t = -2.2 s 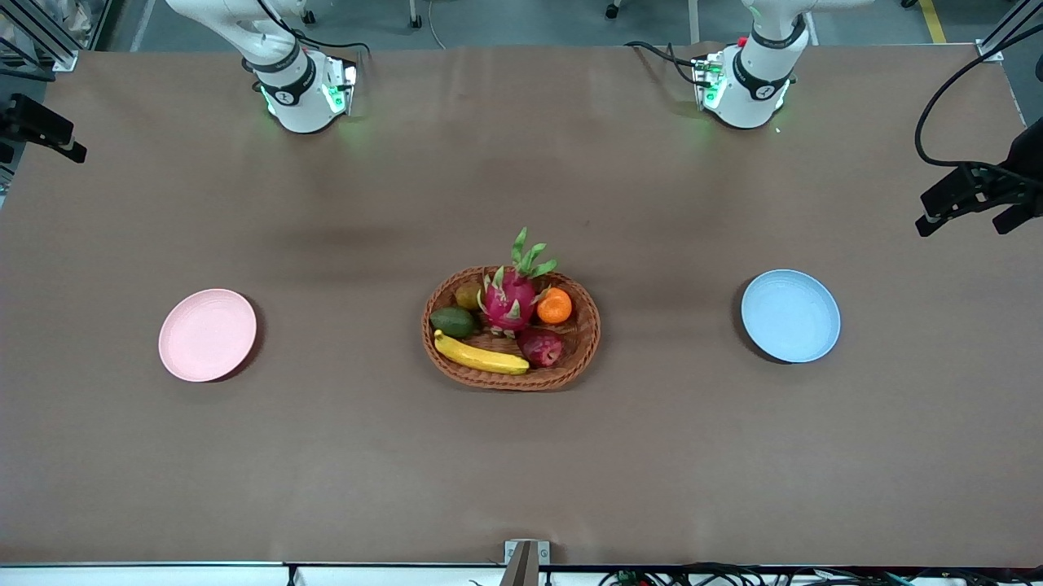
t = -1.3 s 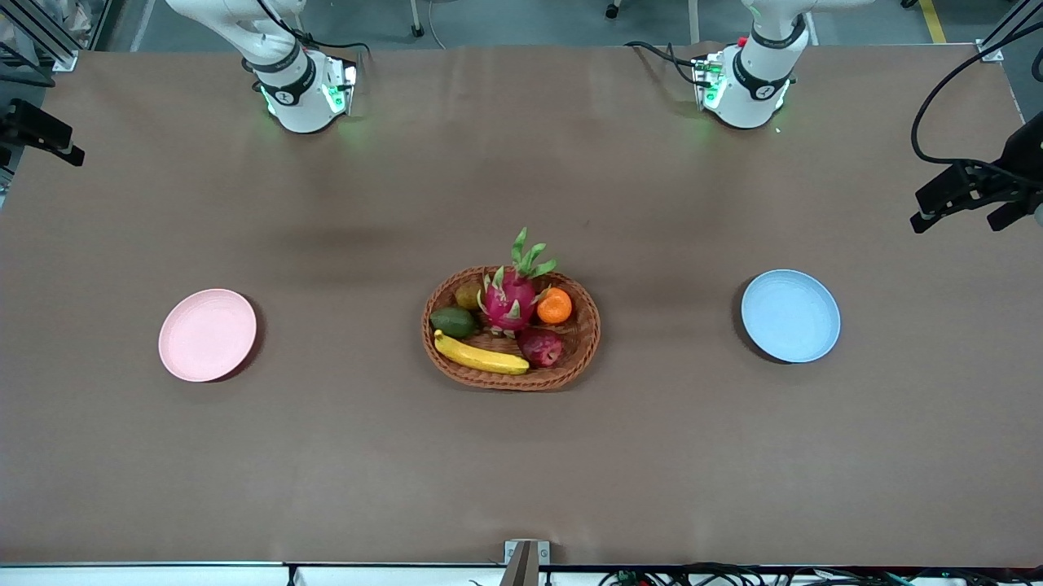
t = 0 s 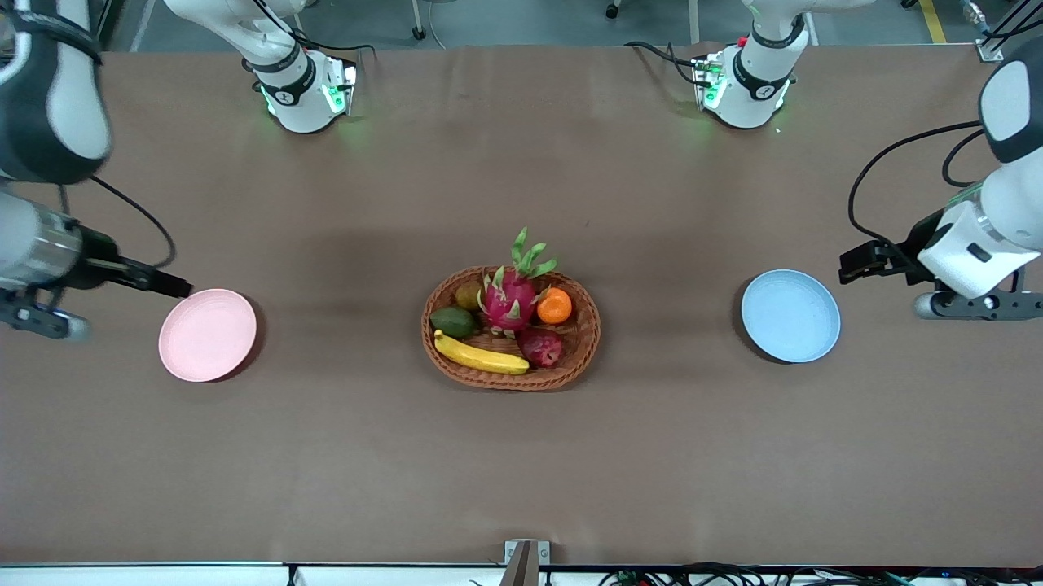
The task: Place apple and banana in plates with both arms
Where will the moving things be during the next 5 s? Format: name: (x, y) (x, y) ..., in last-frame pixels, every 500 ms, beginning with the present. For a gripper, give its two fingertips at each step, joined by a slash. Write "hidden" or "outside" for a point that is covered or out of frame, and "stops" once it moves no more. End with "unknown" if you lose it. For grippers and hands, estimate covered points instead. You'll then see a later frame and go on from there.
yellow banana: (479, 356) (479, 356) (479, 356) (479, 356) (479, 356) (479, 356) (479, 356) (479, 356) (479, 356) (457, 353) (424, 347)
robot's left gripper: (842, 279)/(903, 280) (813, 287)/(870, 289) (716, 315)/(767, 308) (627, 331)/(674, 319) (590, 341)/(633, 326) (557, 343)/(598, 329) (537, 347)/(577, 336) (533, 345)/(571, 334) (527, 349)/(565, 339) (527, 353)/(556, 345) (518, 348)/(549, 342)
robot's right gripper: (141, 276)/(191, 293) (289, 305)/(327, 334) (366, 323)/(403, 350) (401, 323)/(436, 346) (419, 326)/(443, 342) (424, 329)/(444, 342) (428, 331)/(441, 341) (435, 336)/(440, 340) (433, 337)/(438, 341) (428, 337)/(434, 341) (410, 328)/(415, 332)

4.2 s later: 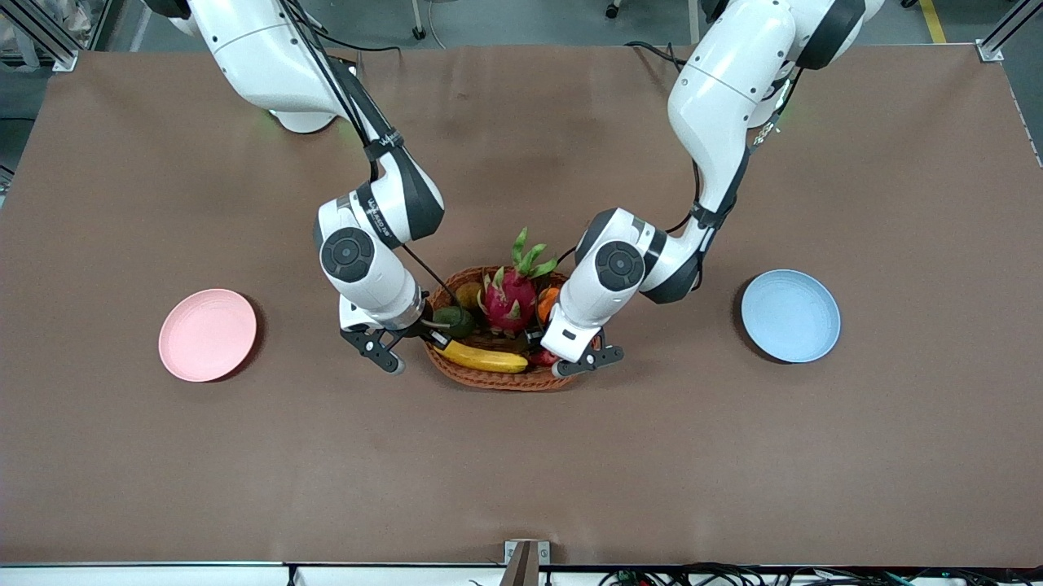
yellow banana: (479, 356) (446, 351) (413, 345) (368, 337) (279, 319) (215, 305) (195, 306) (199, 317) stops
dark red apple: (541, 347) (544, 337) (547, 327) (572, 315) (677, 302) (761, 301) (789, 307) (814, 319) (809, 327) (804, 331) (803, 334)
robot's left gripper: (527, 352)/(562, 343) (525, 352)/(555, 345) (517, 341)/(548, 334) (556, 317)/(591, 309) (676, 309)/(716, 303) (758, 307)/(798, 303) (770, 310)/(808, 306) (816, 325)/(851, 322) (801, 335)/(834, 333) (793, 334)/(826, 332) (786, 334)/(820, 331)
robot's right gripper: (433, 338)/(438, 342) (423, 335)/(429, 338) (396, 329)/(401, 333) (310, 328)/(316, 332) (217, 322)/(224, 324) (151, 309)/(157, 310) (133, 309)/(139, 309) (146, 327)/(151, 327) (137, 331)/(159, 331) (98, 342)/(139, 339) (82, 319)/(132, 319)

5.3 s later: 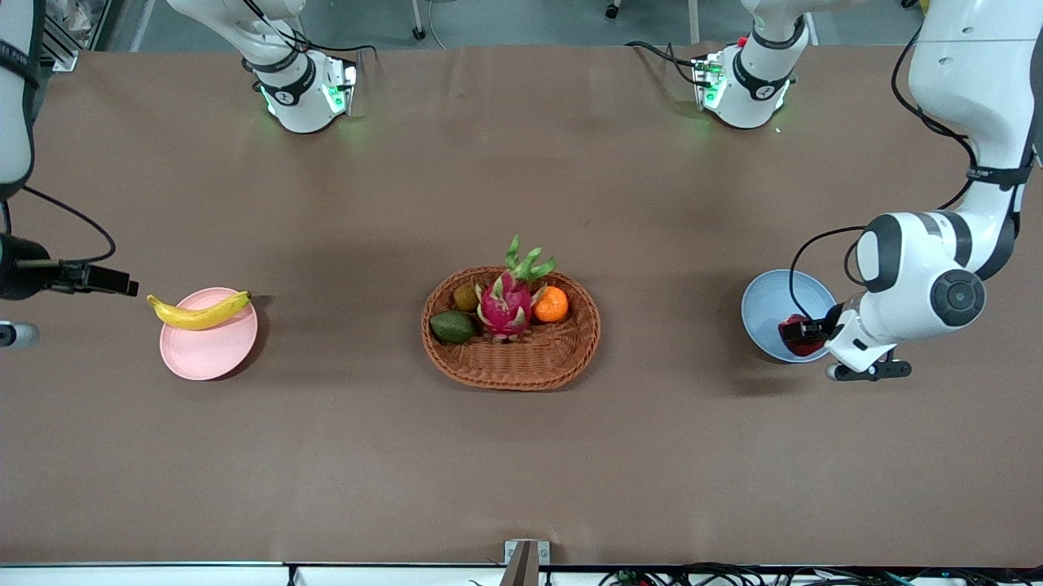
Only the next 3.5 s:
robot's left gripper: (789, 337)/(833, 333) (839, 312)/(892, 308) (891, 256)/(953, 251) (940, 249)/(1010, 242) (955, 243)/(1028, 237) (941, 224)/(1015, 226) stops
robot's right gripper: (78, 287)/(135, 289) (76, 275)/(137, 277) (85, 259)/(147, 260) (67, 221)/(129, 223) (45, 195)/(110, 196) (37, 177)/(104, 179) (37, 174)/(104, 173) (21, 173)/(91, 170)

